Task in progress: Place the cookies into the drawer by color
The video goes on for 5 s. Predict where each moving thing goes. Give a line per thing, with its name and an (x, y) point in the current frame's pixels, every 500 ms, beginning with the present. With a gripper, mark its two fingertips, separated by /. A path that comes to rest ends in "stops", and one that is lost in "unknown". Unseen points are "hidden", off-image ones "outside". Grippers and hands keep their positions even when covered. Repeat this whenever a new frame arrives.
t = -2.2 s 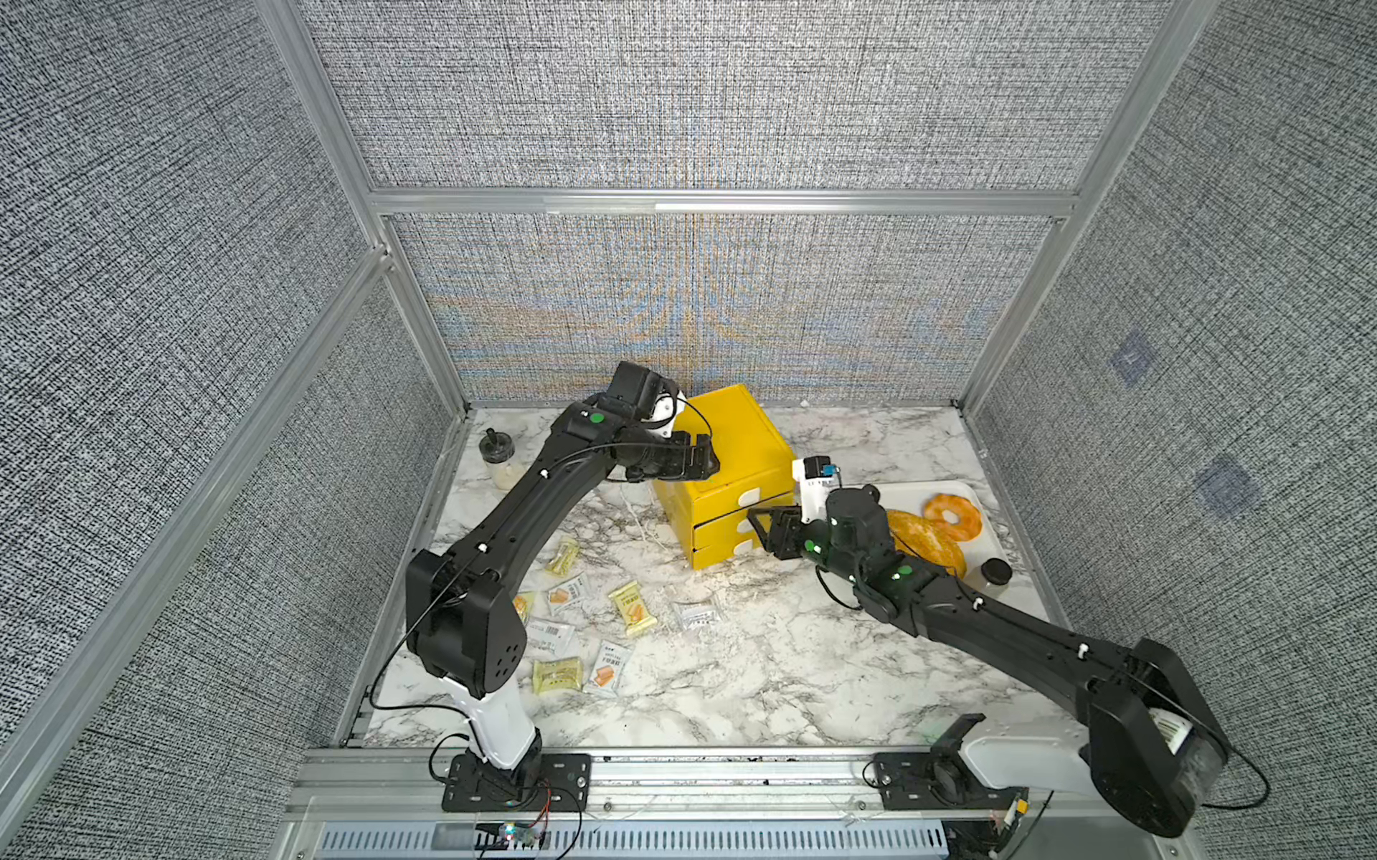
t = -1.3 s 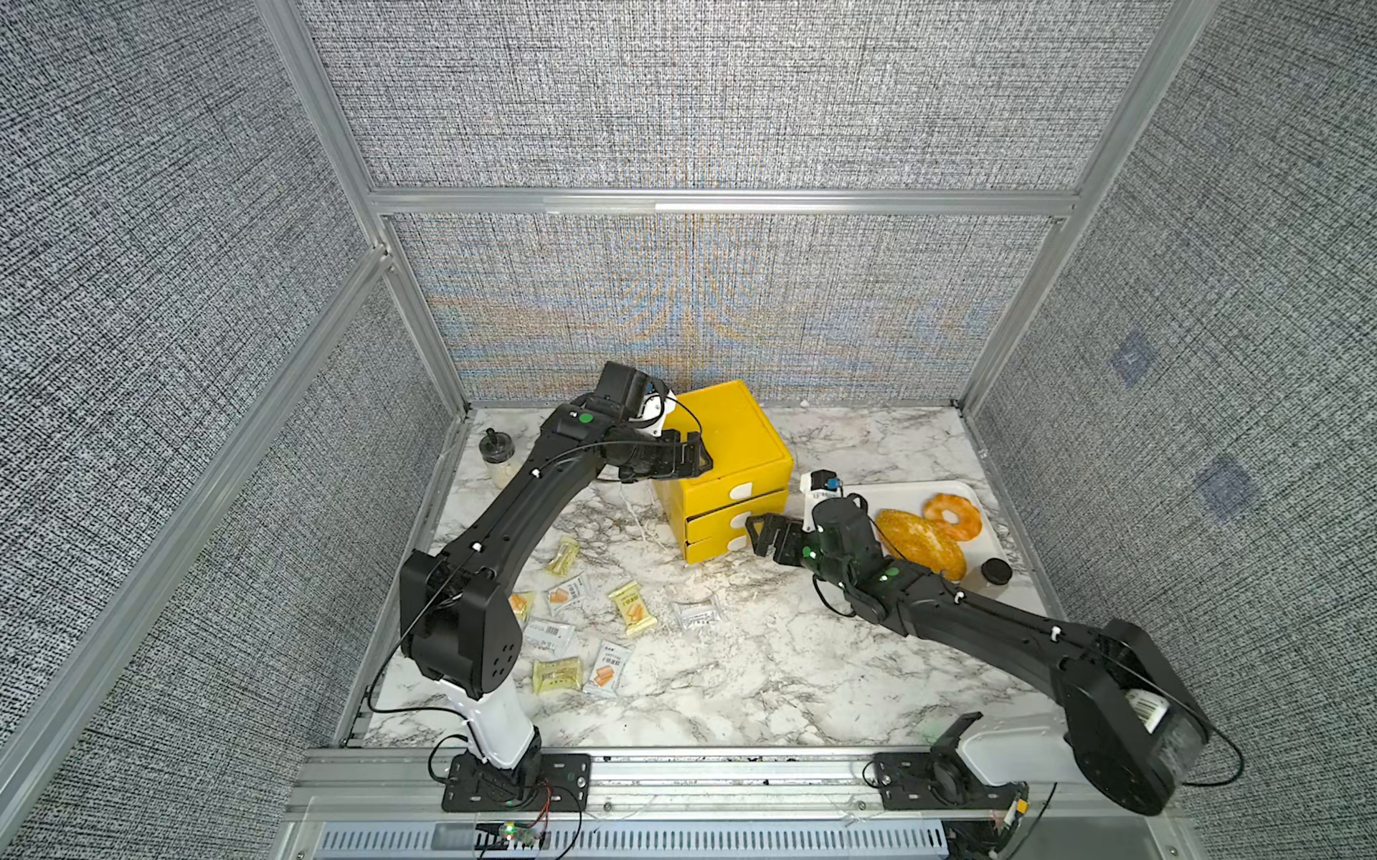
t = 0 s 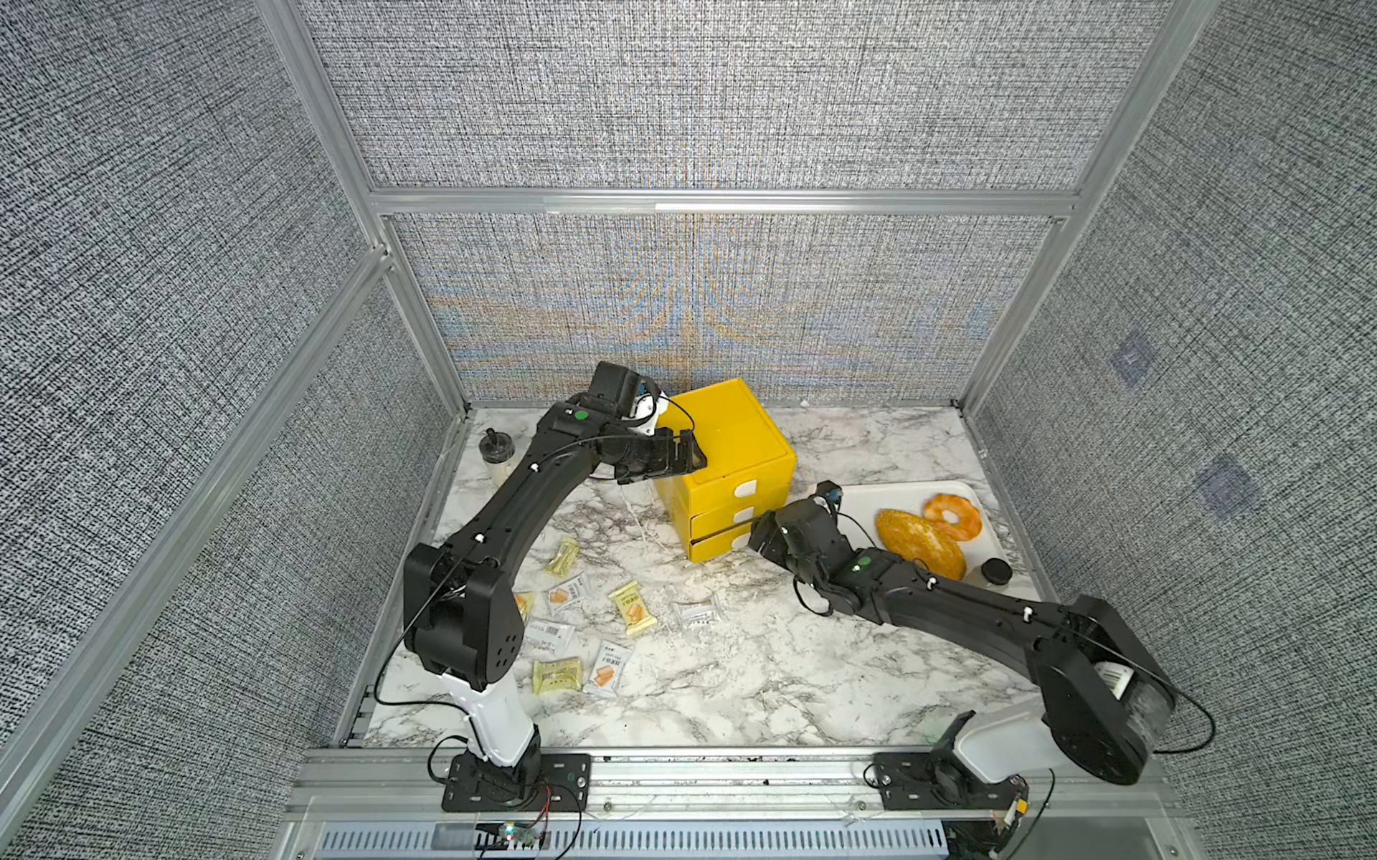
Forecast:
yellow drawer with white handle: (725, 490) (725, 490) (725, 490) (725, 497) (746, 514) (754, 522) stops
robot's left gripper: (659, 471)/(705, 462) (659, 472)/(705, 463) (658, 471)/(704, 462) (657, 471)/(702, 462) (653, 470)/(699, 460) (650, 469)/(696, 459) (637, 458)/(684, 448) (608, 481)/(658, 469) (621, 605)/(651, 595) (618, 615)/(644, 603) (600, 628)/(628, 613)
robot's right gripper: (755, 523)/(794, 544) (758, 514)/(797, 538) (743, 506)/(772, 531) (745, 509)/(769, 535) (775, 533)/(801, 559) (779, 537)/(808, 563) (756, 530)/(795, 552) (748, 609)/(793, 597) (755, 643)/(780, 631) (725, 641)/(744, 628) (699, 632)/(717, 619)

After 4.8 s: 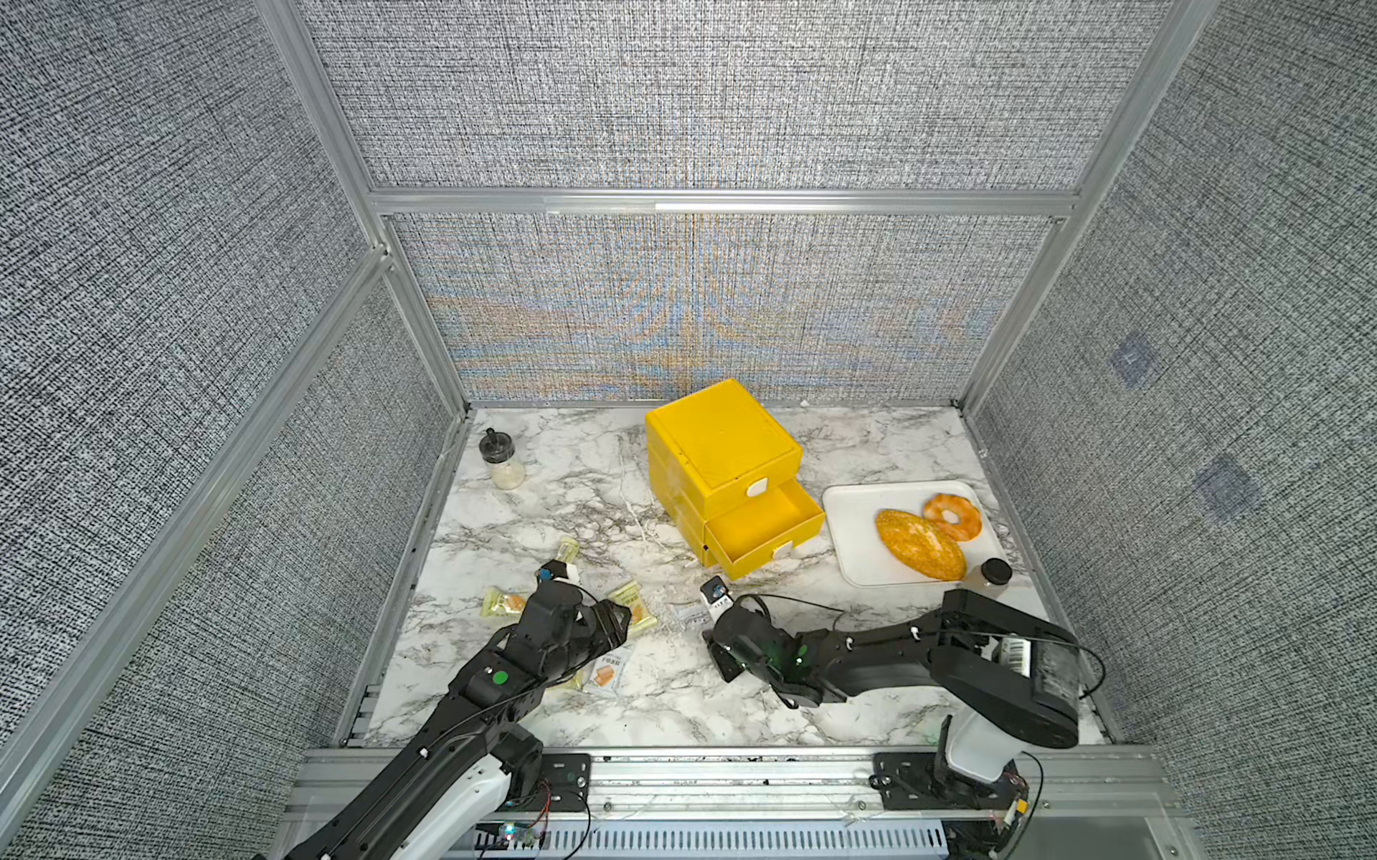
white cookie packet: (695, 617) (688, 615) (688, 615) (667, 630) (663, 634) (698, 579) (776, 514) (772, 527) stops
robot's left gripper: (601, 626)/(630, 612) (599, 628)/(628, 614) (599, 629)/(629, 614) (600, 630)/(630, 615) (599, 628)/(629, 613) (591, 640)/(636, 617) (593, 647)/(640, 625) (596, 650)/(644, 629) (601, 655)/(646, 637) (611, 658)/(659, 645) (591, 658)/(646, 645)
robot's right gripper: (705, 635)/(724, 621) (702, 636)/(718, 624) (705, 623)/(732, 603) (673, 638)/(686, 621) (676, 631)/(678, 629) (713, 590)/(715, 588) (804, 520)/(807, 520) (791, 513)/(809, 509) (795, 521)/(831, 514) (802, 569)/(838, 560) (802, 584)/(839, 574)

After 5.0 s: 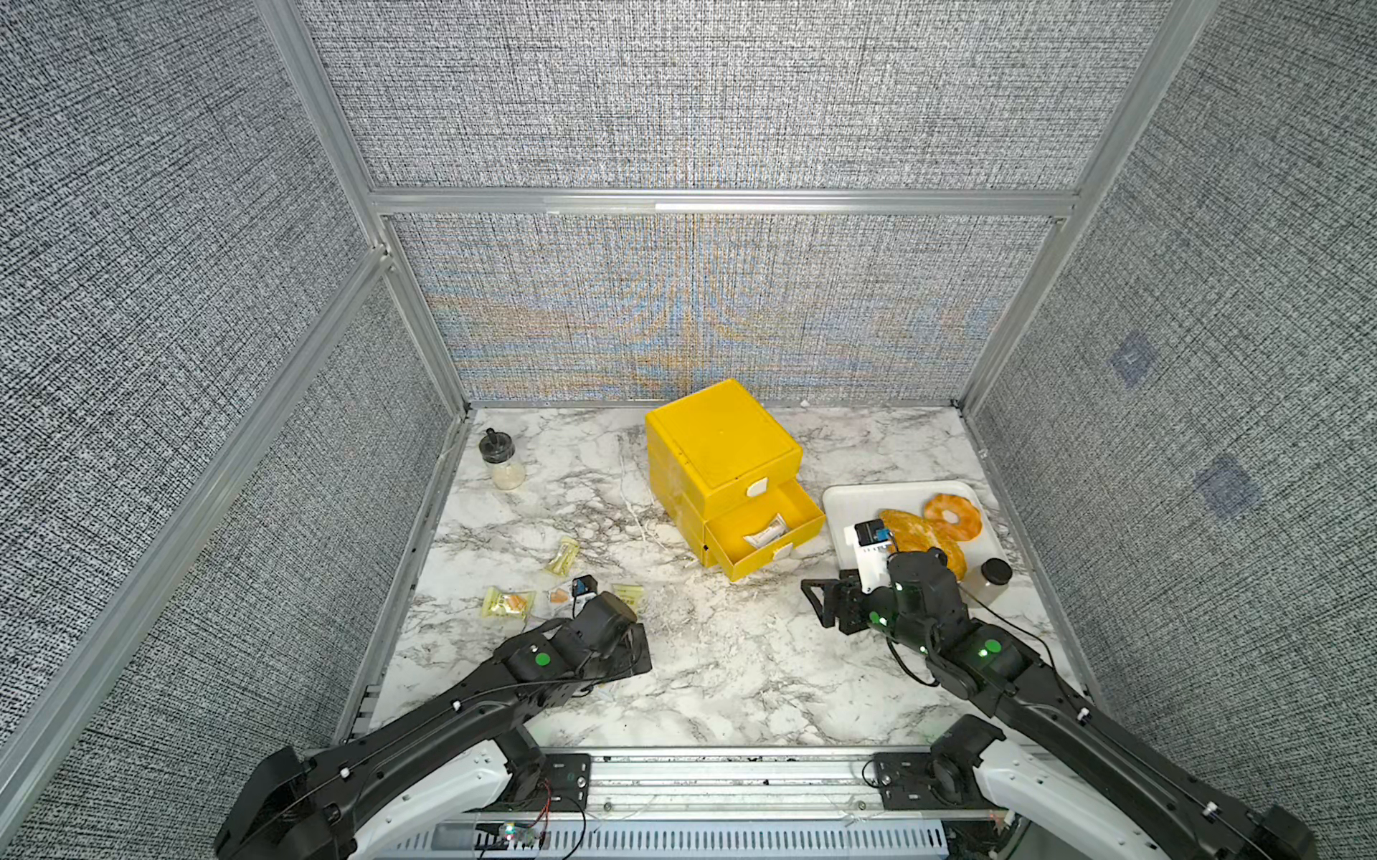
robot's left gripper: (591, 658)/(646, 645) (605, 670)/(659, 664) (633, 670)/(673, 670) (659, 652)/(685, 652) (707, 590)/(735, 593) (738, 515)/(765, 522) (699, 513)/(756, 528) (607, 586)/(669, 586) (553, 605)/(602, 582) (545, 594)/(592, 563) (549, 598)/(590, 572)
robot's right gripper: (802, 584)/(839, 574) (800, 586)/(843, 575) (800, 587)/(842, 576) (800, 588)/(841, 577) (802, 586)/(843, 576) (803, 585)/(844, 574) (801, 586)/(843, 575) (781, 608)/(823, 587) (743, 656)/(782, 621) stops

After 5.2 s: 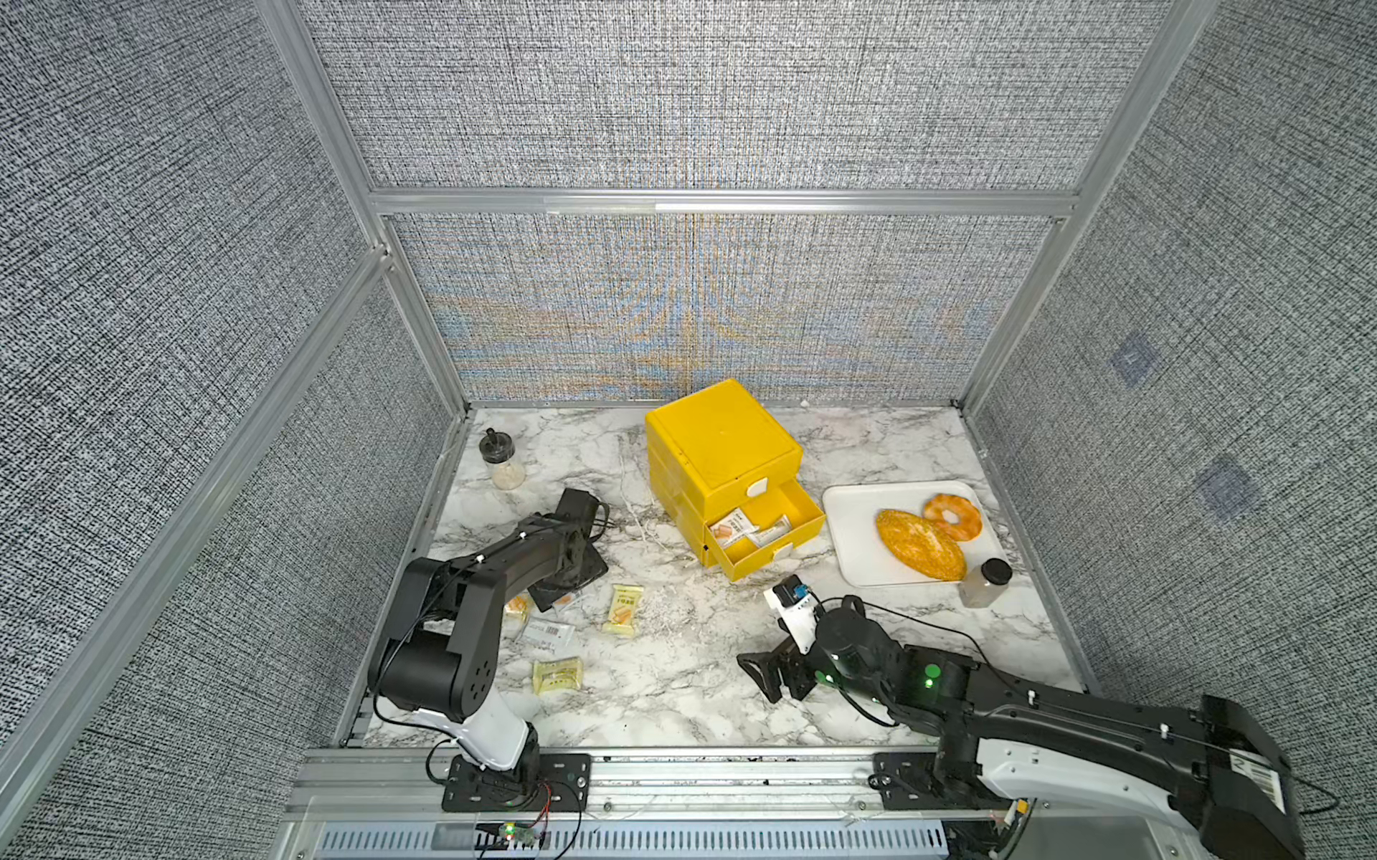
white cookie packet: (564, 596) hidden hidden hidden hidden hidden hidden (740, 531) stops
robot's left gripper: (550, 601)/(588, 576) (556, 609)/(587, 589) (575, 602)/(606, 582) (621, 564)/(653, 546) (697, 522)/(734, 512) (729, 495)/(771, 489) (708, 505)/(771, 499) (645, 559)/(708, 554) (576, 631)/(637, 616) (549, 674)/(605, 644) (526, 664)/(578, 625)
robot's right gripper: (738, 660)/(778, 625) (736, 661)/(775, 626) (736, 661)/(775, 626) (748, 648)/(791, 619) (756, 647)/(800, 621) (764, 646)/(808, 622) (764, 652)/(809, 627) (749, 668)/(791, 639) (716, 695)/(754, 655) stops

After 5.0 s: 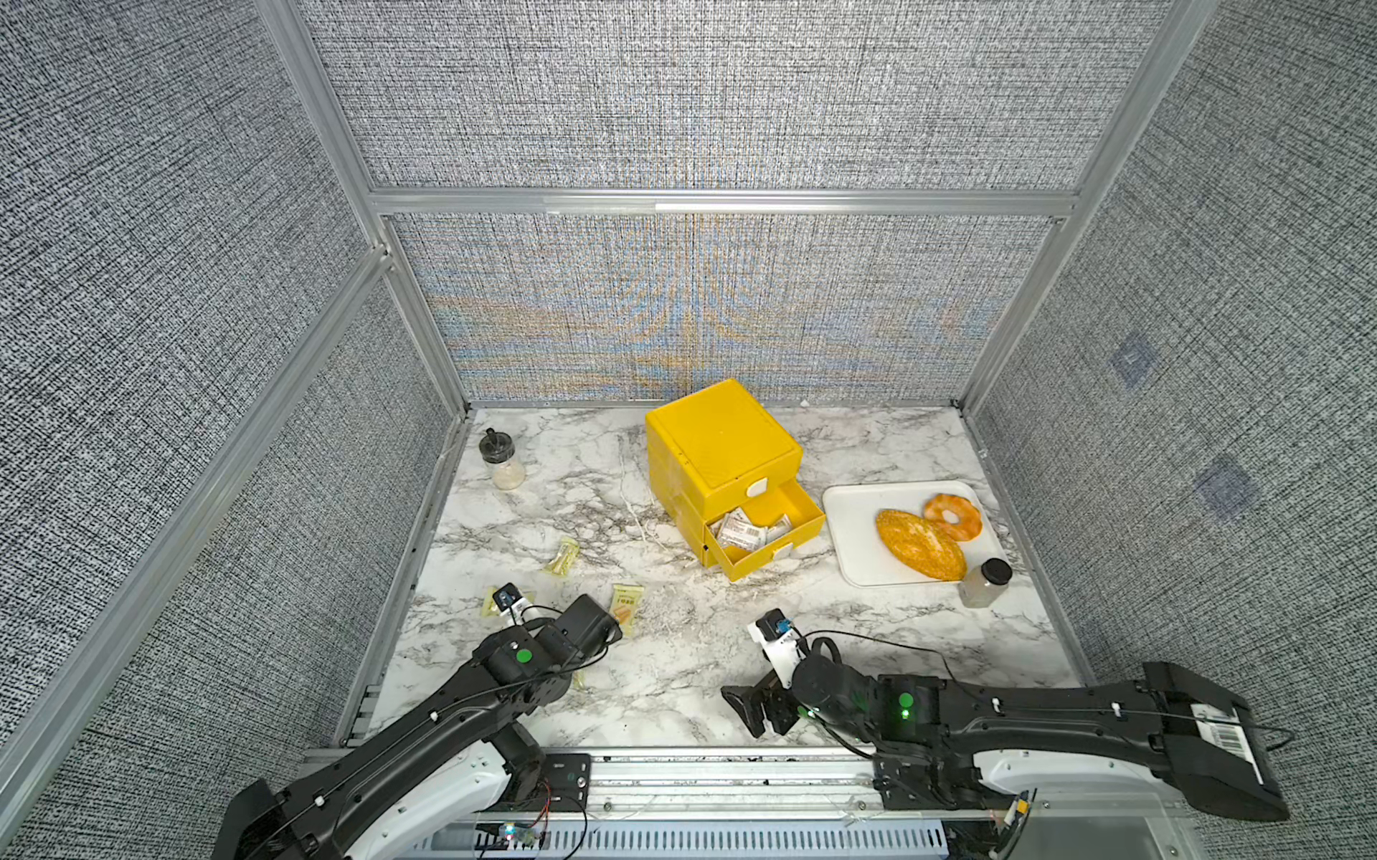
robot's left gripper: (527, 666)/(578, 627) (529, 648)/(575, 612) (539, 649)/(578, 618) (552, 634)/(579, 612) (580, 621)/(599, 610) (617, 608)/(634, 601) (622, 597)/(640, 590) (638, 591)/(657, 586) (734, 556)/(755, 559) (764, 510)/(795, 522) (739, 481)/(801, 504)
robot's right gripper: (723, 692)/(763, 655) (723, 690)/(763, 655) (729, 690)/(770, 656) (733, 687)/(774, 655) (734, 682)/(776, 651) (750, 672)/(793, 647) (766, 663)/(807, 643) (771, 657)/(811, 641) stops

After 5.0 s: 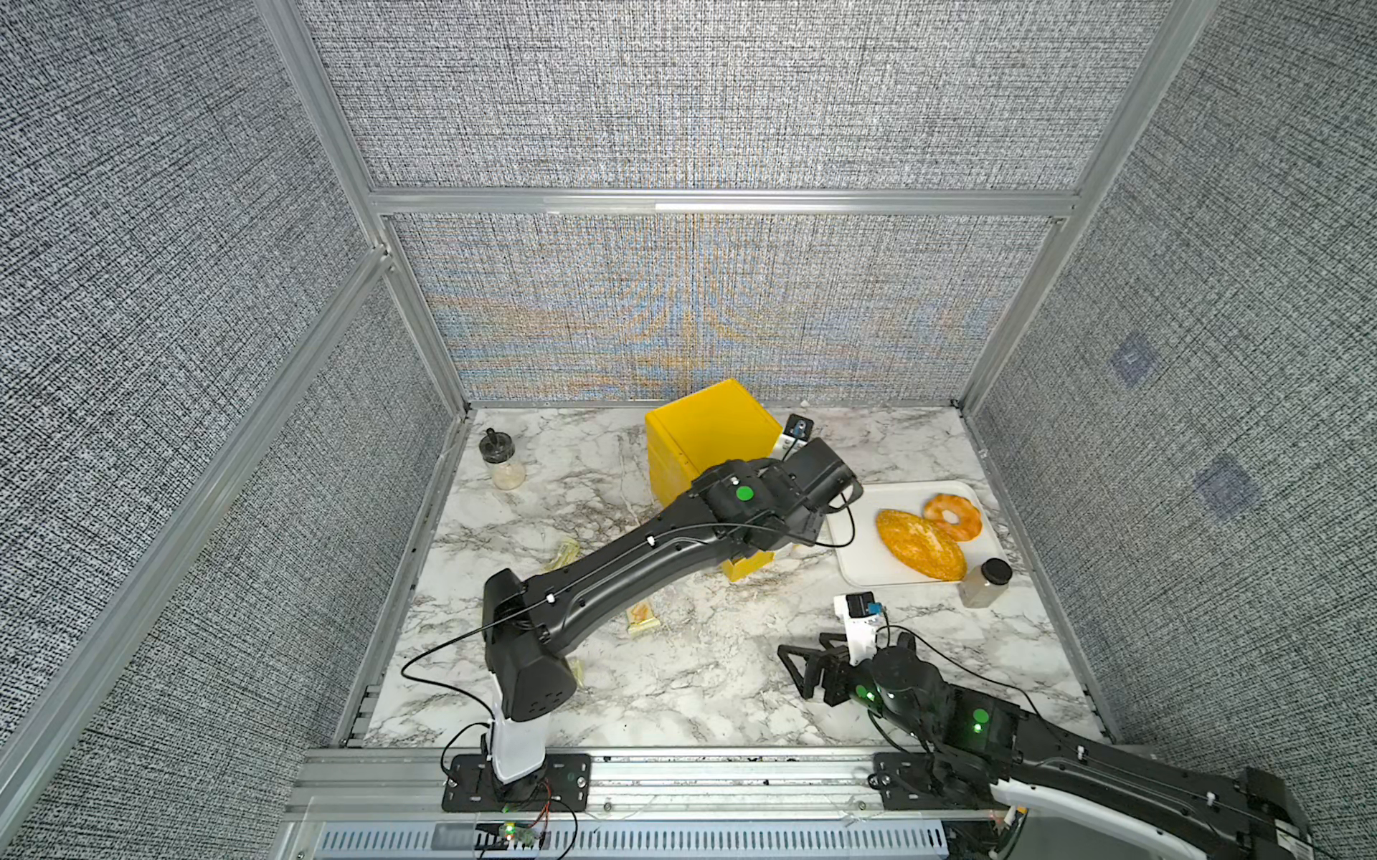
yellow drawer with white handle: (755, 522) (755, 522) (755, 522) (752, 519) (731, 494) (727, 490) (713, 486) stops
white cookie packet: hidden (768, 531) (768, 531) (765, 528) (742, 510) hidden hidden hidden hidden hidden hidden
robot's left gripper: (739, 481)/(801, 504) (686, 460)/(749, 471) (670, 470)/(725, 469) (670, 480)/(718, 475) (675, 481)/(722, 476) (675, 482)/(722, 477) (674, 481)/(721, 476) stops
robot's right gripper: (779, 651)/(819, 639) (780, 627)/(824, 618) (781, 591)/(823, 589) (781, 557)/(810, 559) (752, 515)/(776, 517) (761, 523)/(781, 526) (743, 508)/(748, 509) (762, 526)/(774, 531) (742, 519)/(760, 530) (751, 521)/(769, 532) (792, 544)/(817, 555)

